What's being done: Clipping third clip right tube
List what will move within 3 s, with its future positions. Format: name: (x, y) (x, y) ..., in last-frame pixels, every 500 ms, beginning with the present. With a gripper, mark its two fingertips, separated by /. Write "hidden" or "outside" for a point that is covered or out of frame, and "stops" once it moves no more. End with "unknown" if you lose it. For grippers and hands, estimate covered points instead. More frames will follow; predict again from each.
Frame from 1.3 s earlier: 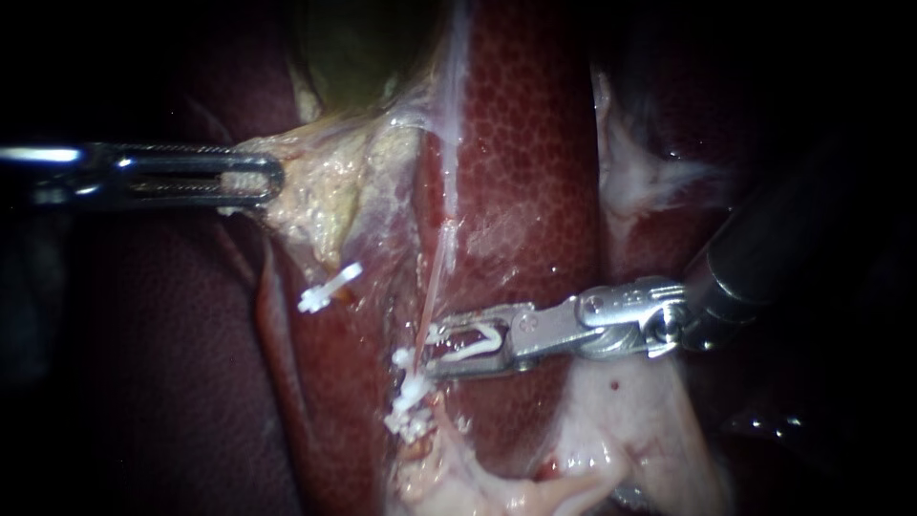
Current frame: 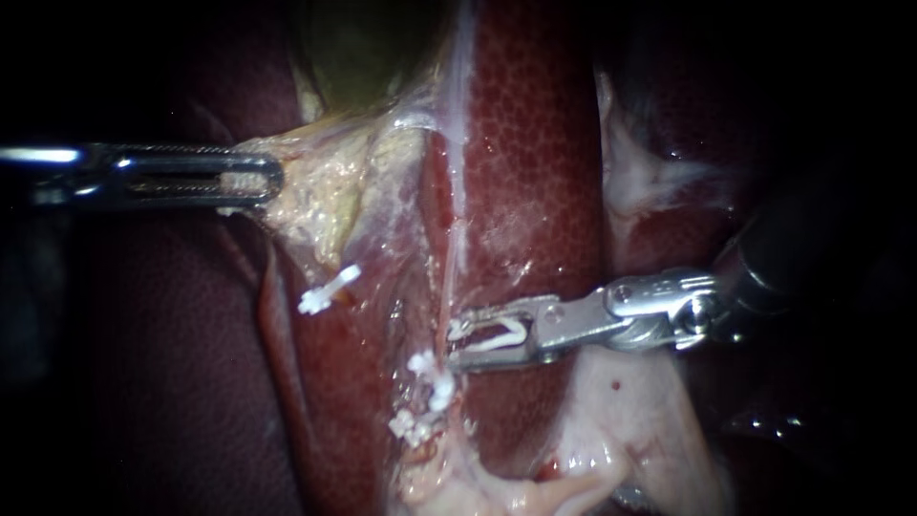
white surgical clip: (490, 338) (520, 328) (491, 328) (461, 328) (456, 331) stops
right gripper: (450, 325)/(441, 367) (480, 307)/(474, 367) (451, 307)/(443, 364) (423, 305)/(411, 360) (417, 310)/(405, 363) (403, 328)/(400, 345) (405, 322)/(402, 341)

